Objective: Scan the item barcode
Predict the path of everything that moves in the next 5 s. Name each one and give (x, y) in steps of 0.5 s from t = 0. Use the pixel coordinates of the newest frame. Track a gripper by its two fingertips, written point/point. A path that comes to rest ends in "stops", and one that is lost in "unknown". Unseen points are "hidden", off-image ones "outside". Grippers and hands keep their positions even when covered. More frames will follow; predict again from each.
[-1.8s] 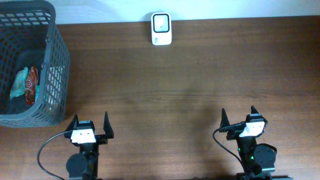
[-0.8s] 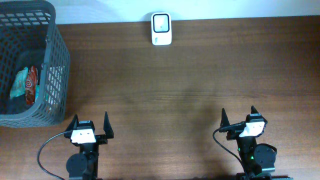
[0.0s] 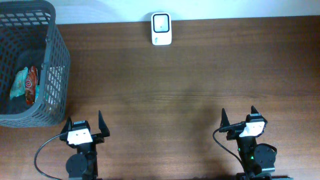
left gripper: (69, 116)/(99, 111) (61, 119)/(99, 118) (38, 121)/(88, 122) (14, 101)/(58, 101) (14, 77)/(41, 77) (13, 74)/(33, 74) (15, 83)/(27, 82) (44, 78)/(52, 78) (90, 66)/(98, 67) (136, 54)/(144, 57) (112, 35)/(130, 37)

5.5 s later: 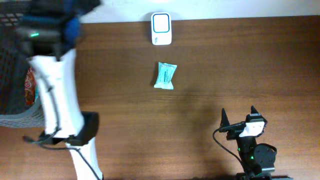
red-orange snack bar: (31, 85) (31, 85) (33, 81) (45, 56) (56, 32) (91, 36) (140, 71) (150, 82) stops
left gripper: (67, 3)/(98, 4) (41, 42)/(64, 41) (23, 69)/(38, 68) (35, 47)/(47, 48) (48, 24)/(55, 29) (87, 30)/(92, 34) (139, 65)/(148, 66) (96, 49)/(111, 52) (22, 27)/(42, 32) (26, 65)/(44, 65) (30, 95)/(44, 91)

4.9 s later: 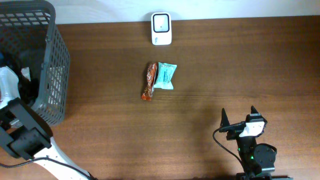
small teal and white tissue pack: hidden hidden hidden (164, 50) (180, 72) (183, 76) stops
white tube with gold cap: hidden hidden hidden hidden hidden hidden hidden hidden (36, 82) (69, 46) (115, 40)
left gripper: (29, 95)/(45, 91) (31, 95)/(42, 92) outside (159, 33)/(162, 44) (166, 36)/(182, 40) outside (34, 73)/(36, 88) (32, 78)/(37, 87) (30, 85)/(39, 84) (66, 43)/(69, 47) (111, 34)/(114, 40)

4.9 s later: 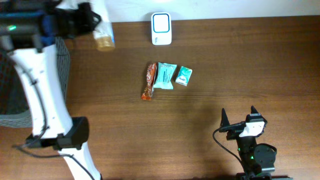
small teal and white tissue pack: (183, 76) (183, 76) (183, 76) (183, 76) (183, 76) (183, 76) (184, 77) (185, 78) (190, 62) (193, 53) hidden
white tube with gold cap: (102, 24) (135, 70) (136, 84) stops
left gripper: (99, 17)/(97, 25) (129, 61)/(143, 62) (114, 49)/(130, 57) (72, 13)/(81, 38) stops
right gripper: (223, 108)/(253, 105) (223, 108)/(253, 105) (220, 110)/(247, 105) (208, 118)/(232, 102) (214, 99)/(205, 80) (195, 80)/(187, 72) (187, 83)/(181, 76) (189, 81)/(187, 76) (192, 66)/(186, 58) (181, 50)/(180, 42) (159, 36)/(168, 30)

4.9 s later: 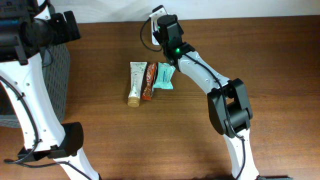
light teal soft packet: (165, 76) (165, 76) (165, 76) (165, 76) (165, 76) (165, 76) (167, 77) (159, 69) (158, 75) (164, 89) (170, 50)
small teal and white tissue pack: hidden hidden (191, 24) (275, 60) (297, 69) (300, 69) stops
right gripper: (159, 36)/(168, 30) (160, 37)/(169, 30) (184, 31)/(190, 22) (271, 56)/(266, 48) (243, 68)/(234, 61) (182, 74)/(171, 69) (170, 77)/(164, 76) (159, 69)/(156, 66) (158, 75)/(154, 73) (163, 91)/(160, 88) (171, 51)/(168, 47)

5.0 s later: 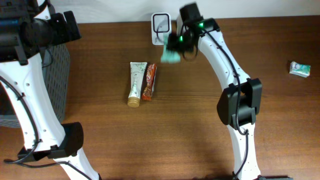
light teal soft packet: (170, 50) (219, 61) (268, 72) (298, 79) stops
red-orange snack bar: (150, 82) (150, 82) (150, 82) (150, 82) (150, 82) (150, 82) (155, 83) (163, 85) (162, 84) (156, 79) (155, 102)
right gripper: (171, 51)/(168, 47) (219, 62)/(216, 58) (268, 74)/(265, 70) (272, 77)/(267, 73) (211, 67)/(200, 64) (167, 75)/(156, 73) (158, 83)/(152, 82) (166, 83)/(161, 82) (164, 85)/(158, 85) (159, 79)/(156, 76) (175, 89)/(168, 84)

